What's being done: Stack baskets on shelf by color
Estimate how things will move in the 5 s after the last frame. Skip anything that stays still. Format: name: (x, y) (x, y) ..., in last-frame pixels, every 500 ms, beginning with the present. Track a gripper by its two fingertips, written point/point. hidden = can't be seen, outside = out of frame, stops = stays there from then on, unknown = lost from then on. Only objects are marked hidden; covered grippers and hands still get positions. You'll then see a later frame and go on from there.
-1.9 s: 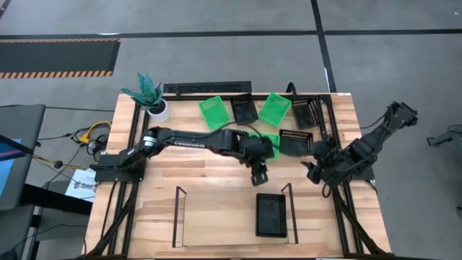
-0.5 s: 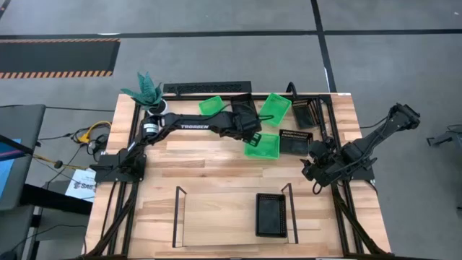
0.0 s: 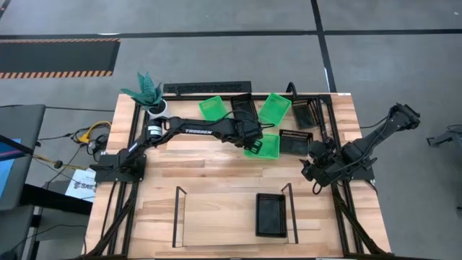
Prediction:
green plastic basket: (262, 145) (260, 150) (253, 151) (241, 173) (231, 206) (235, 211) (236, 213) (239, 214) stops
robot's left gripper: (243, 141)/(248, 144) (245, 144)/(245, 144) (244, 139)/(244, 139) (224, 148)/(224, 148) (231, 187)/(231, 187) (237, 192)/(237, 192) (237, 195)/(237, 195) (240, 195)/(240, 195) (240, 196)/(240, 196) (238, 196)/(238, 196) (237, 200)/(237, 200)

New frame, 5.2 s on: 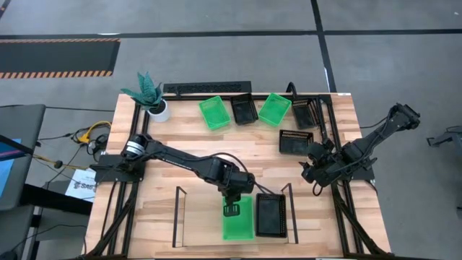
green plastic basket: (214, 113) (214, 113) (214, 113) (214, 113) (214, 113) (214, 113) (214, 113) (214, 113) (214, 111) (216, 111) (229, 147)
robot's left gripper: (238, 199)/(238, 199) (241, 198)/(241, 198) (240, 197)/(240, 203) (238, 195)/(239, 203) (240, 152)/(244, 161) (232, 126)/(237, 139) (227, 123)/(231, 135) (217, 116)/(222, 127) (215, 125)/(216, 128) (218, 124)/(218, 124) (231, 172)/(231, 172)

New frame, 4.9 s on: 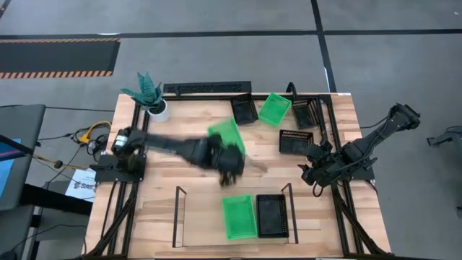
green plastic basket: (227, 139) (242, 196) (240, 203) (238, 211) (238, 212) (238, 212) (238, 212) (238, 212) (237, 210) stops
robot's left gripper: (228, 161)/(228, 161) (240, 218)/(240, 218) (238, 229)/(238, 229) (235, 230)/(235, 231) (236, 227)/(239, 236) (254, 203)/(255, 213) (253, 184)/(255, 193) (244, 180)/(246, 189) (242, 179)/(244, 187) (237, 177)/(240, 186) (259, 143)/(261, 152)
robot's right gripper: (297, 165)/(303, 154) (295, 166)/(301, 155) (295, 166)/(301, 155) (295, 166)/(301, 155) (295, 166)/(301, 155) (288, 153)/(296, 143) (272, 132)/(279, 121) (288, 96)/(296, 88) (289, 86)/(290, 85) (300, 84)/(300, 84) (298, 88)/(298, 88)

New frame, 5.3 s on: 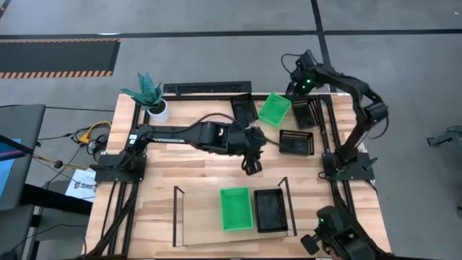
green plastic basket: (274, 109) (257, 122) (247, 130) (247, 130) (247, 130) (247, 131) (245, 128) (240, 155) (237, 191) (237, 204) (237, 207)
black plastic basket: (244, 109) (231, 111) (224, 112) (224, 112) (224, 112) (224, 112) (216, 110) (210, 109) stops
robot's left gripper: (259, 142)/(262, 150) (257, 147)/(259, 156) (248, 132)/(251, 140) (244, 135)/(243, 147) (244, 135)/(243, 146) (241, 139)/(239, 150) (239, 142)/(239, 142) (243, 165)/(243, 165) (241, 212)/(241, 212) (239, 225)/(239, 225) (239, 223)/(241, 229)
robot's right gripper: (296, 92)/(296, 92) (279, 103)/(279, 103) (296, 97)/(296, 97) (313, 111)/(313, 110) (321, 118)/(321, 118) (322, 119)/(322, 118) (322, 120)/(322, 120) (323, 124)/(323, 123) (324, 130)/(324, 130) stops

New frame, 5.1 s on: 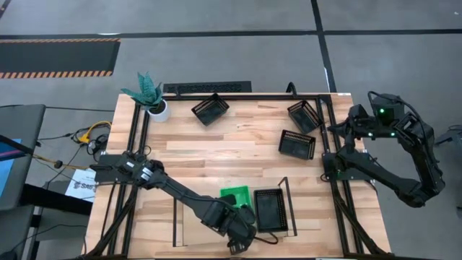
black plastic basket: (305, 117) (305, 117) (305, 117) (269, 130) (259, 134) stops
black plastic basket: (297, 144) (297, 144) (297, 144) (293, 153) (292, 155) (287, 155) (283, 155) stops
robot's left gripper: (239, 221)/(241, 229) (241, 215)/(244, 226) (239, 213)/(242, 226) (238, 217)/(241, 229) (239, 214)/(241, 227) (236, 213)/(238, 226) (237, 209)/(240, 221) (250, 171)/(253, 182) (254, 149)/(256, 163) (249, 138)/(249, 151) (253, 139)/(251, 152)
robot's right gripper: (325, 128)/(325, 128) (309, 119)/(309, 119) (304, 115)/(304, 115) (275, 129)/(275, 129) (299, 137)/(299, 137) (287, 149)/(287, 149) (261, 148)/(261, 147) (281, 153)/(281, 152) (309, 164)/(308, 162) stops

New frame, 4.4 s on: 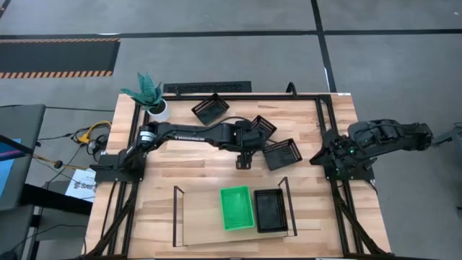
black plastic basket: (258, 133) (258, 133) (255, 132) (253, 131) (248, 134) (238, 151) (214, 194) (210, 202) (205, 209) (204, 214) (206, 214)
robot's left gripper: (249, 139)/(249, 153) (252, 139)/(250, 152) (251, 138)/(250, 149) (249, 144)/(249, 145) (254, 143)/(254, 143) (240, 171)/(240, 171) (218, 208)/(218, 208) (206, 228)/(206, 228) (206, 230)/(206, 230) (210, 233)/(210, 236) (214, 225)/(217, 236)

